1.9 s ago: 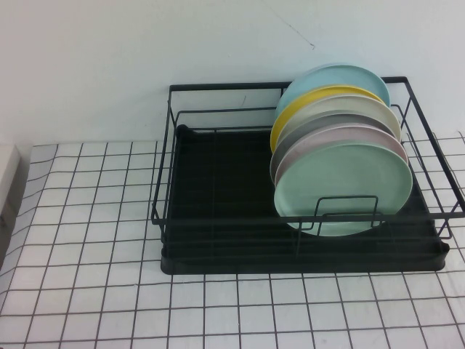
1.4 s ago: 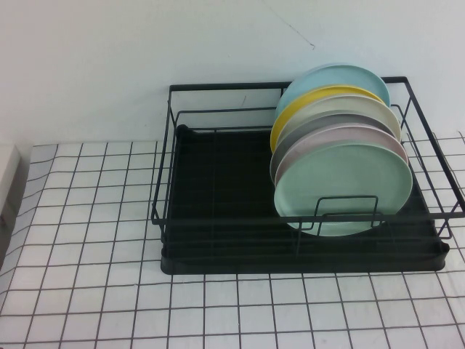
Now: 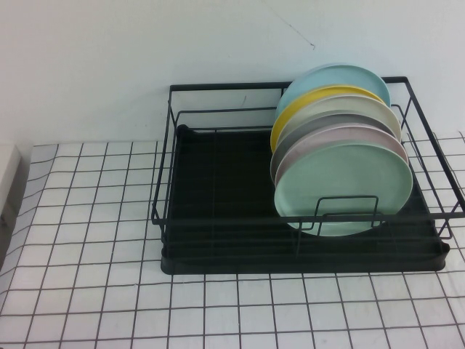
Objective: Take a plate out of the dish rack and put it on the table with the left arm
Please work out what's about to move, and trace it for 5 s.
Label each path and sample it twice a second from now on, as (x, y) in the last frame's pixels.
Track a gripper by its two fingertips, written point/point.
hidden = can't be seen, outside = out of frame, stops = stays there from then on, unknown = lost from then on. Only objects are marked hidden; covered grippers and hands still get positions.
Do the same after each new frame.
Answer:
mint green plate: (343, 190) (343, 190) (343, 190) (343, 190) (343, 190) (343, 190) (343, 190) (343, 190) (343, 190) (333, 148) (317, 79)
robot's left gripper: outside outside outside outside outside (46, 159)/(46, 159) (184, 91)/(184, 91) (298, 145)/(307, 162) (305, 144)/(318, 163) (309, 153)/(313, 158) (302, 100)/(304, 102)

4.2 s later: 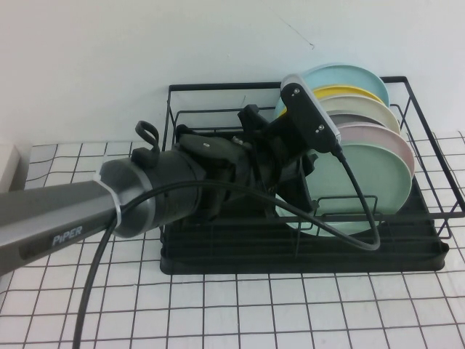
mint green plate: (343, 190) (326, 121) (310, 52) (336, 25) (441, 126) (373, 264) (381, 313) (330, 310) (313, 326) (314, 329) (314, 329)
robot's left gripper: (308, 150)/(314, 159) (309, 152)/(311, 155) (284, 45)/(286, 47) outside (396, 124)/(400, 125) (269, 244)/(271, 244) (299, 333)/(301, 332) (243, 317)/(245, 317) (240, 330)/(263, 325) (244, 284)/(245, 284) (201, 192)/(201, 192)

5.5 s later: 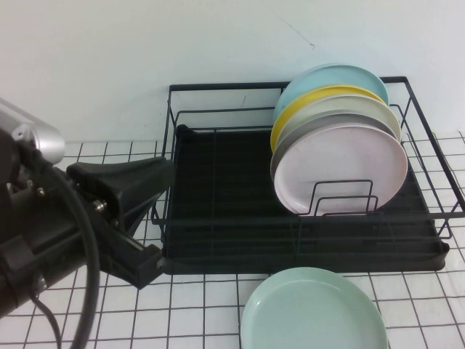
robot's left gripper: (179, 169)/(179, 169) (25, 184)/(25, 184) (41, 340)/(41, 340) outside outside outside outside stops

